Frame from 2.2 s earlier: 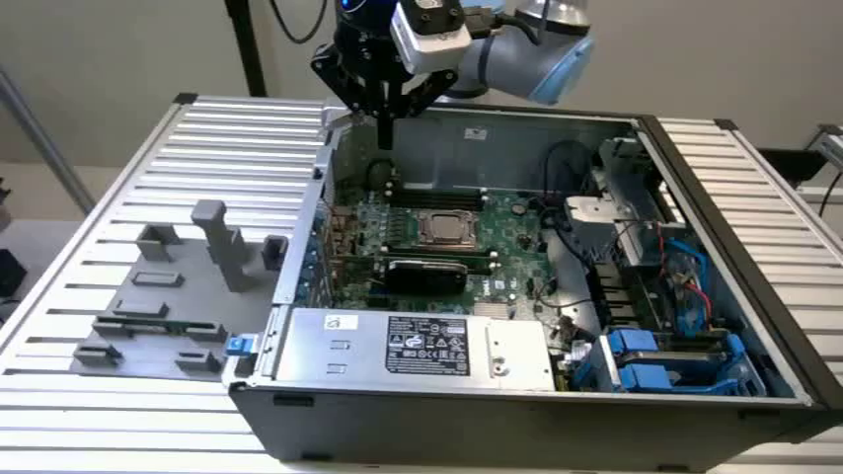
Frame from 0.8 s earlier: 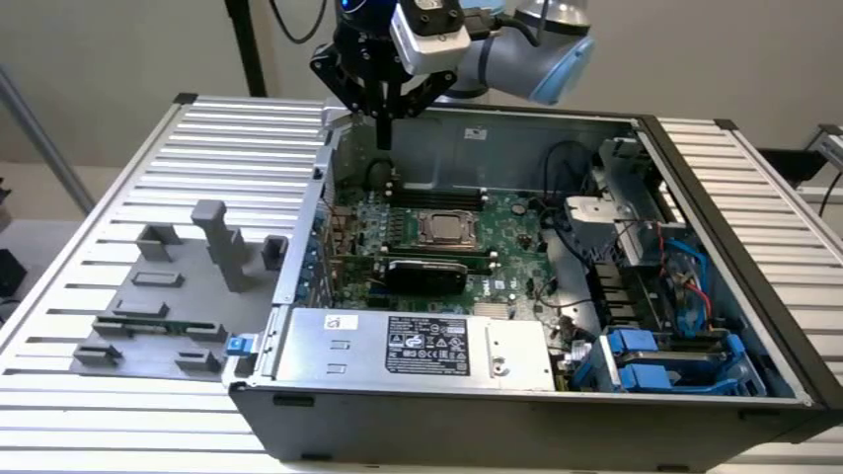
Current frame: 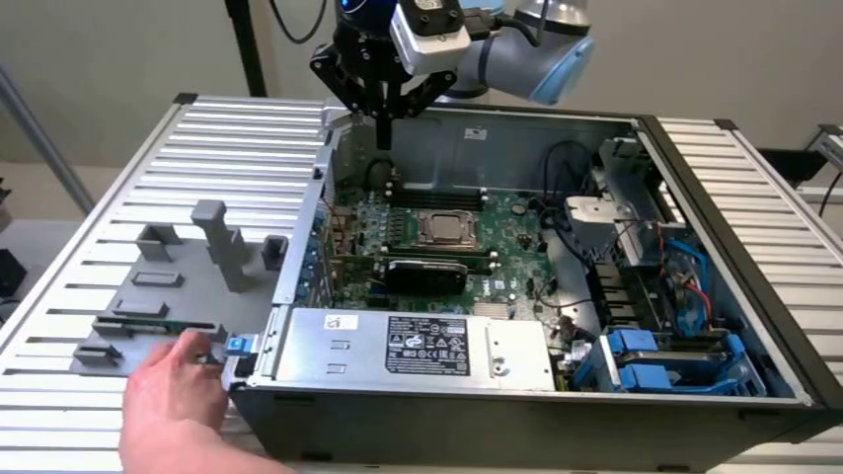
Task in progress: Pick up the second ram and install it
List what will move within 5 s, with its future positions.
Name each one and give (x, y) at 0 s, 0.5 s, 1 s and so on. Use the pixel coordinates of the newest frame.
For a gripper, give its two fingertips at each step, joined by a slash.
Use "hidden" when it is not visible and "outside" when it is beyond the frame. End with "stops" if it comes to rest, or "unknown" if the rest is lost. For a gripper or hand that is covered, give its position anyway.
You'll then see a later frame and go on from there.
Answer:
black robot gripper: (381, 147)/(387, 147) (381, 147)/(387, 147) (381, 147)/(387, 147) (381, 147)/(387, 147) (381, 147)/(387, 147) (370, 147)/(377, 147) (346, 147)/(354, 147) (321, 147)/(329, 147) (296, 147)/(303, 147) (272, 147)/(280, 147) (248, 147)/(256, 147)

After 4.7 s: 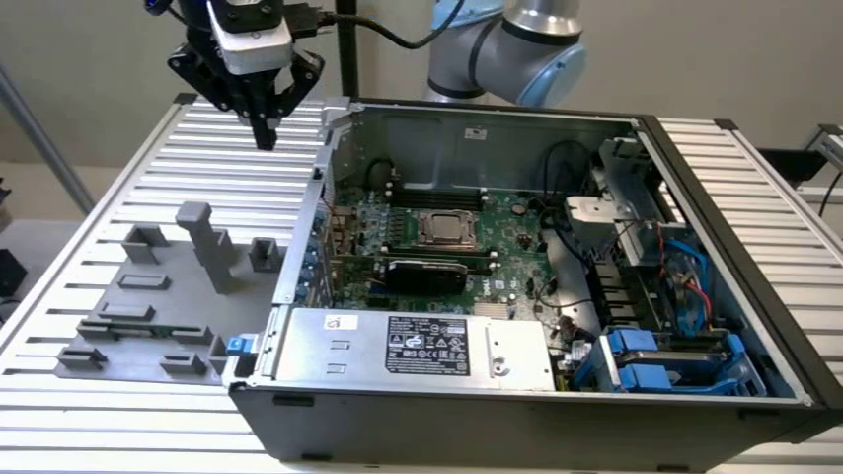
black robot gripper: (262, 147)/(270, 147) (238, 147)/(246, 147) (215, 147)/(223, 147) (191, 148)/(199, 148) (168, 149)/(175, 149) (148, 155)/(156, 155) (131, 166)/(139, 166) (114, 177)/(122, 176) (97, 188)/(105, 187) (82, 201)/(90, 199) (76, 208)/(84, 207)

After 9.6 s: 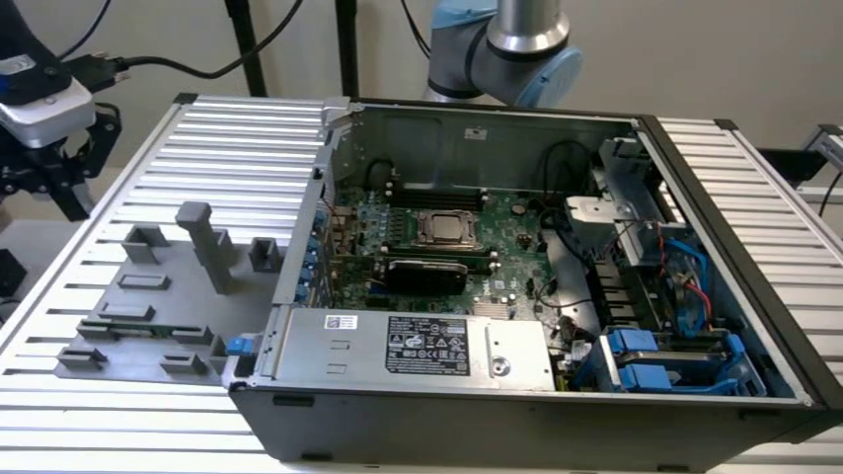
black robot gripper: (76, 219)/(84, 216) (77, 221)/(85, 218) (78, 223)/(86, 220) (79, 225)/(87, 222) (80, 228)/(88, 224) (82, 231)/(90, 227) (84, 234)/(92, 229) (86, 236)/(94, 231) (87, 239)/(95, 234) (89, 242)/(97, 237) (92, 245)/(99, 240)

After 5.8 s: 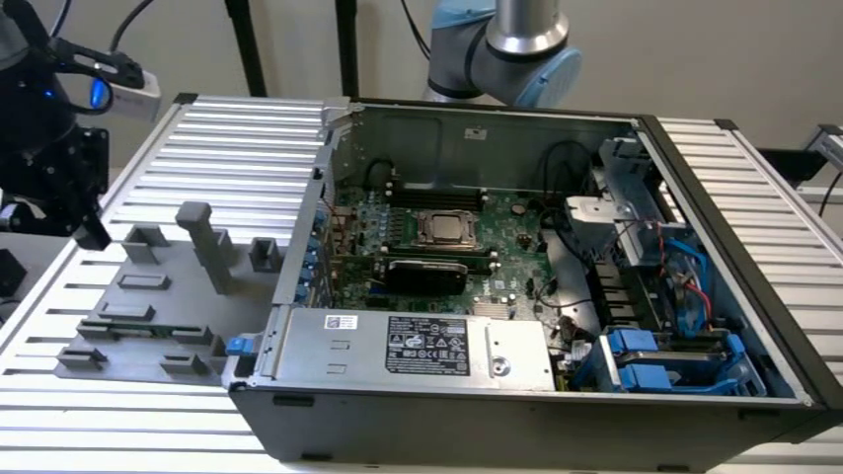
black robot gripper: (97, 248)/(103, 242) (99, 246)/(105, 240) (93, 258)/(110, 235) (92, 266)/(113, 238) (95, 274)/(115, 246) (100, 280)/(119, 252) (106, 285)/(124, 258) (111, 291)/(129, 264) (116, 298)/(133, 269) (119, 304)/(137, 275) (122, 311)/(139, 282)

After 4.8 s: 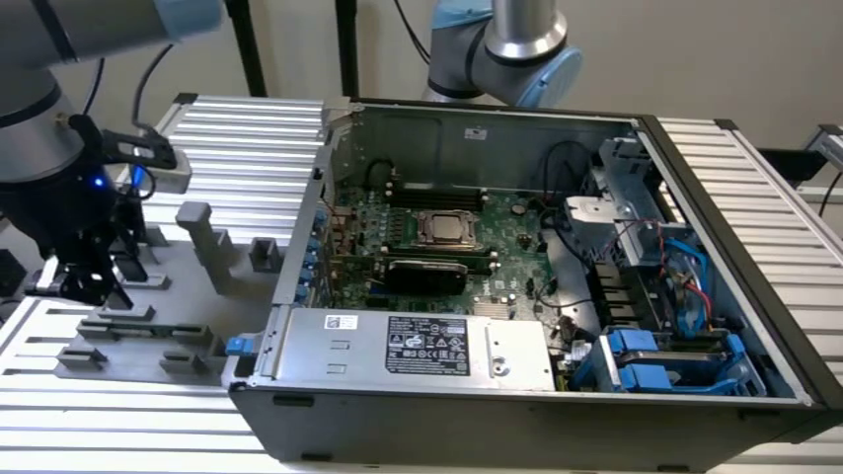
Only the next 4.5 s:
black robot gripper: (121, 308)/(138, 279) (124, 316)/(140, 287) (126, 324)/(142, 295) (129, 330)/(144, 302) (132, 336)/(146, 307) (136, 340)/(149, 312) (137, 341)/(151, 313) stops

